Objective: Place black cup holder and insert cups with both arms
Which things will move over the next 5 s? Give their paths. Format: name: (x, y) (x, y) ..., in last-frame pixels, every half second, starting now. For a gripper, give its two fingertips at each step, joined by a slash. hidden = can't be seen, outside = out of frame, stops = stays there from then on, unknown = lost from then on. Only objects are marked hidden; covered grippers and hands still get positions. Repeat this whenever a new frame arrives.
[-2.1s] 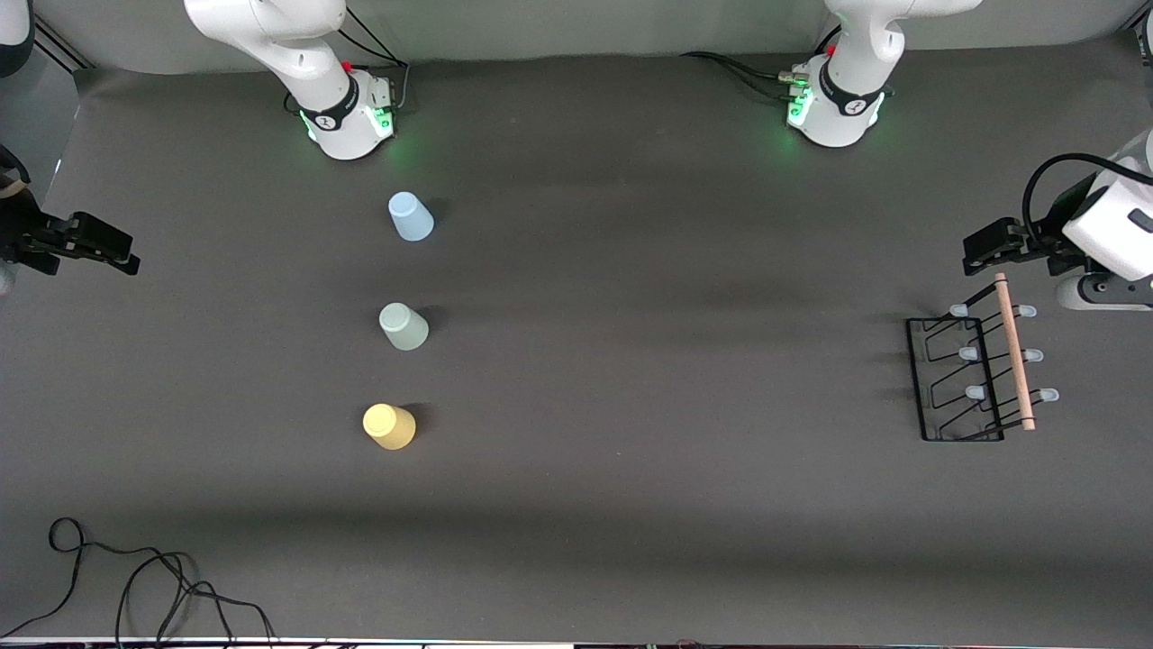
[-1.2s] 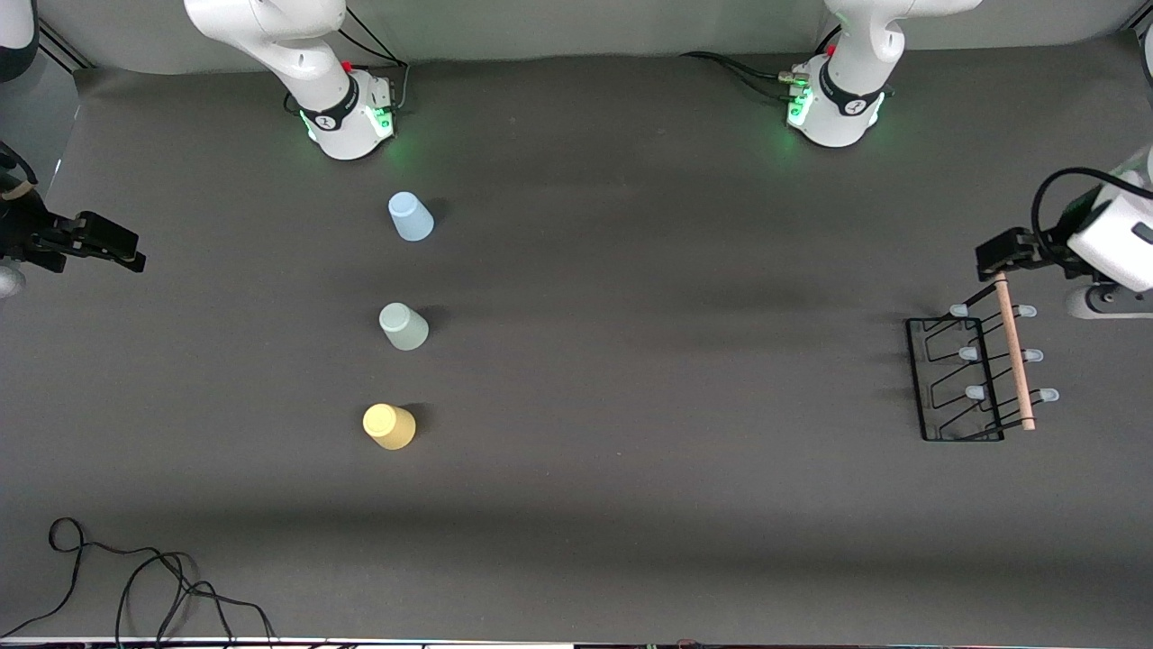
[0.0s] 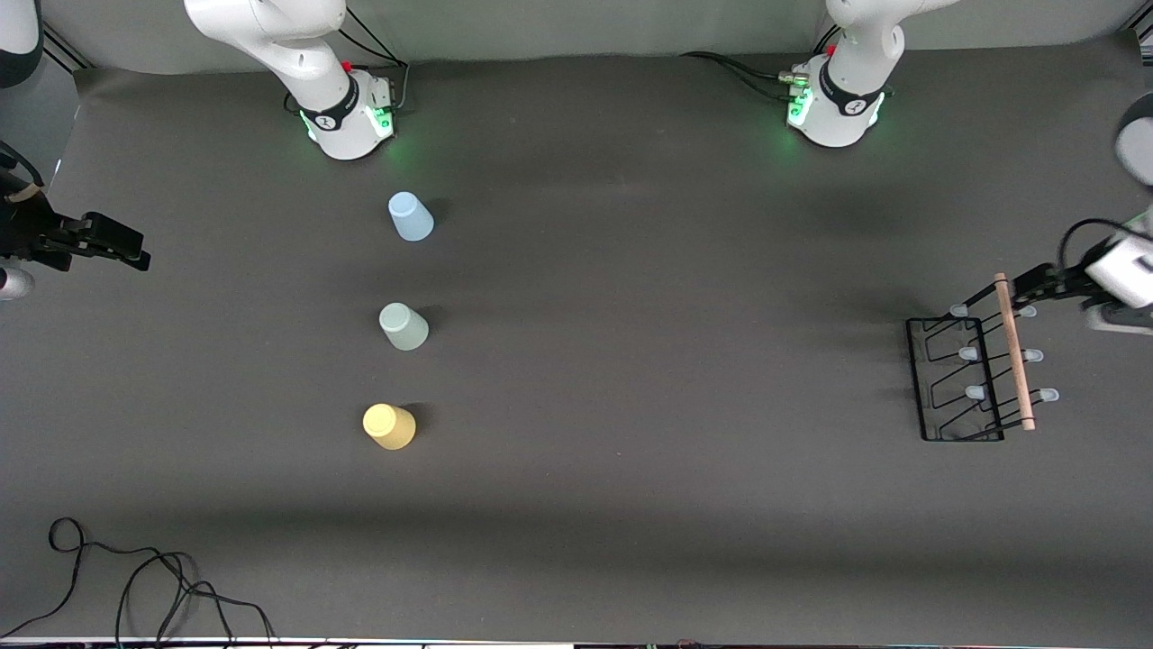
black wire cup holder with wooden handle: (973, 368) (973, 368) (973, 368) (977, 369) (1032, 348) (933, 345) (683, 346) (540, 330) (521, 330) stops
robot's left gripper: (1017, 305)/(1082, 310) (977, 335)/(1034, 341) (991, 340)/(1028, 344) (1005, 343)/(1015, 344) (1070, 319)/(1082, 320) (935, 321)/(947, 320) (675, 308)/(686, 307) (537, 277)/(547, 277) (499, 283)/(509, 283) (497, 300)/(506, 300) (485, 304)/(523, 304)
robot's right gripper: (73, 264)/(145, 264) (73, 264)/(146, 264) (73, 264)/(146, 264) (73, 264)/(146, 264) (73, 264)/(146, 263) (73, 263)/(146, 263) (74, 263)/(146, 263) (74, 263)/(146, 263) (74, 263)/(146, 263) (76, 262)/(148, 262) (132, 262)/(197, 265)

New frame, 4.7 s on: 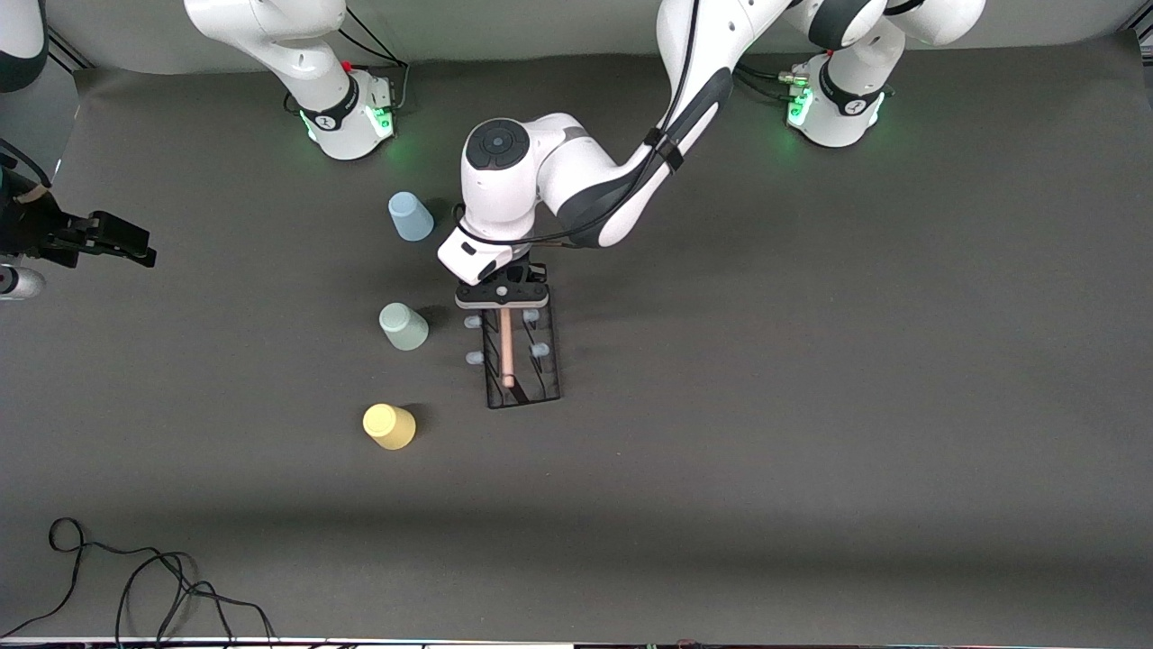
pale green cup: (404, 326) (404, 326) (404, 326) (404, 326) (404, 326) (402, 326) (403, 305) (428, 286) (466, 288) stops
robot's left gripper: (496, 302)/(507, 301) (494, 310)/(547, 310) (667, 298)/(731, 306) (934, 267)/(997, 277) (992, 261)/(1066, 266) (985, 245)/(1064, 254) (978, 251)/(1057, 259) stops
robot's right gripper: (79, 260)/(151, 260) (188, 266)/(249, 272) (295, 291)/(347, 298) (343, 306)/(388, 312) (370, 318)/(411, 325) (383, 321)/(414, 326) (358, 294)/(391, 301) (421, 269)/(454, 280) (441, 274)/(475, 287) (427, 280)/(473, 296) (319, 342)/(371, 350)

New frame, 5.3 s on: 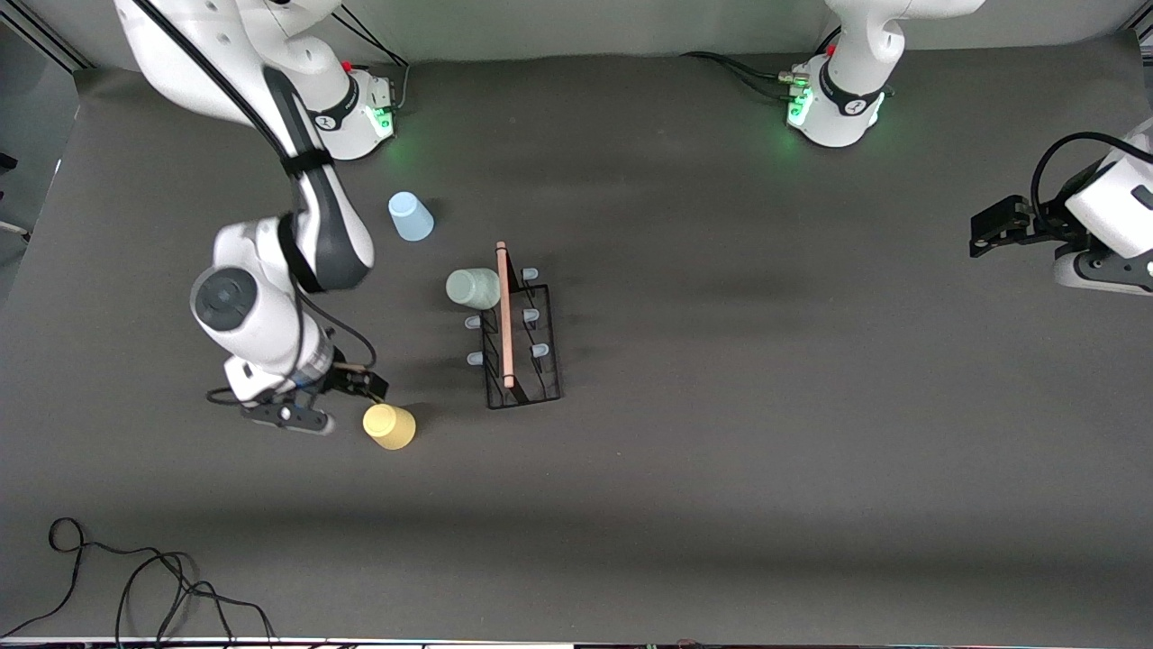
yellow cup: (389, 425) (389, 425) (387, 423) (407, 406) (441, 380) (469, 362) (478, 366) stops
robot's right gripper: (325, 387)/(375, 396) (352, 424)/(400, 433) (357, 427)/(399, 434) (353, 418)/(388, 424) (394, 375)/(431, 383) (446, 360)/(481, 369) (434, 359)/(484, 373) (313, 321)/(373, 333) (125, 274)/(196, 276) (121, 262)/(194, 264) (120, 263)/(192, 265)

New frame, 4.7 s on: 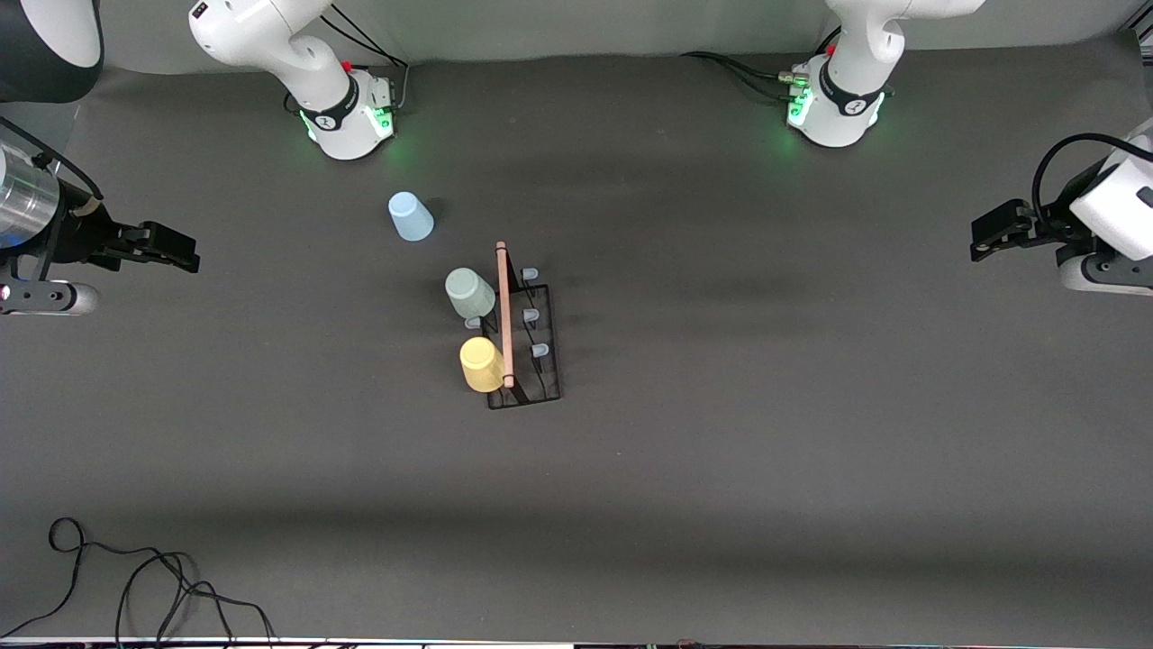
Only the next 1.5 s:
robot's right gripper: (122, 263)/(194, 265) (113, 267)/(182, 270) (102, 256)/(172, 257) (112, 256)/(182, 256)

